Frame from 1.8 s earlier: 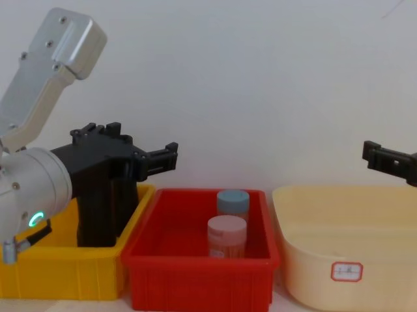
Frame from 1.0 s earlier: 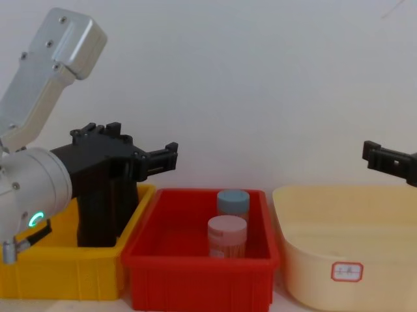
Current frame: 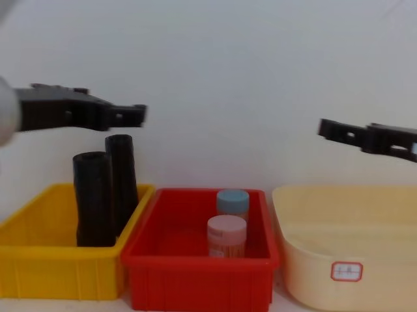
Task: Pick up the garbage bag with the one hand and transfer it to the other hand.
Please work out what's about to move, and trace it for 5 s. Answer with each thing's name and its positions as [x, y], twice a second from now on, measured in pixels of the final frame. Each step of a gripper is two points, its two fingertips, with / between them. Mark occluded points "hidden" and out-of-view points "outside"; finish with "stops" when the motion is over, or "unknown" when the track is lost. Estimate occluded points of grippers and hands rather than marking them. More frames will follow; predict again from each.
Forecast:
robot's left gripper: [92, 92]/[147, 111] [7, 105]/[59, 123] outside/[44, 135] [26, 137]/[65, 156] [54, 161]/[90, 177] [81, 159]/[116, 172] [91, 159]/[127, 171] [102, 160]/[124, 168] [106, 162]/[120, 167] stops
robot's right gripper: [323, 125]/[372, 127] [246, 109]/[289, 119] [203, 105]/[247, 115] [184, 118]/[230, 127] [174, 129]/[222, 138] [173, 134]/[221, 144] [179, 144]/[227, 154] [191, 163]/[237, 171] [192, 190]/[237, 193] [195, 210]/[241, 208] [195, 223]/[240, 215]

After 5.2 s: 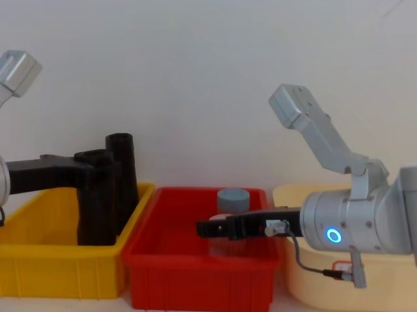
black garbage bag roll: [95, 203] [95, 203] [96, 199] [110, 134] [155, 79] [219, 59] [250, 60] [274, 65] [298, 77] [334, 91] [338, 93]
pink-lidded toothpick jar: [227, 242] [223, 242] [223, 238] [229, 183] [275, 120] [349, 99] hidden hidden hidden hidden hidden
robot's left gripper: [106, 162]/[120, 166] [106, 162]/[120, 166] [106, 157]/[120, 162] [113, 90]/[127, 94] [154, 25]/[169, 28] [221, 2]/[236, 3] [266, 1]/[281, 1] [273, 10]/[288, 9] [297, 27]/[312, 25] [336, 40]/[351, 39] [347, 43]/[362, 42]
robot's right gripper: [194, 226]/[239, 216] [200, 226]/[230, 219] [200, 223]/[229, 215] [205, 162]/[236, 157] [253, 87]/[285, 82] [324, 67]/[359, 60] [403, 100]/outside outside outside outside [378, 95]/outside

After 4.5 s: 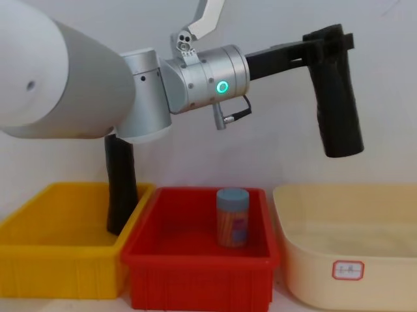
black garbage bag roll: [334, 91] [338, 93] [343, 95] [347, 96] [347, 96] [347, 96] [347, 96] [347, 96] [349, 97] [364, 99] [407, 125]
robot's left gripper: [336, 40]/[351, 39] [347, 43]/[362, 42] [350, 44]/[366, 43] [351, 44]/[366, 44] [351, 44]/[367, 44] [351, 44]/[367, 44] [351, 44]/[367, 44] [351, 44]/[367, 44] [349, 44]/[370, 44] [340, 45]/[380, 43] [339, 45]/[381, 43]
robot's right gripper: outside [378, 95]/outside [325, 91]/[373, 82] [312, 105]/[360, 96] [318, 123]/[367, 109] [317, 129]/[365, 112] [316, 128]/[364, 111] [325, 123]/[353, 113] [326, 123]/[352, 114] [341, 124]/[368, 115] [388, 141]/[416, 136]

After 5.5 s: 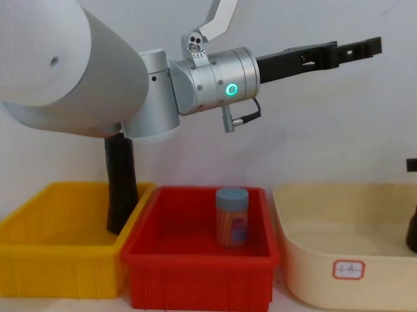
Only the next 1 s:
robot's right gripper: [409, 163]/outside [413, 170]/outside [416, 172]/outside

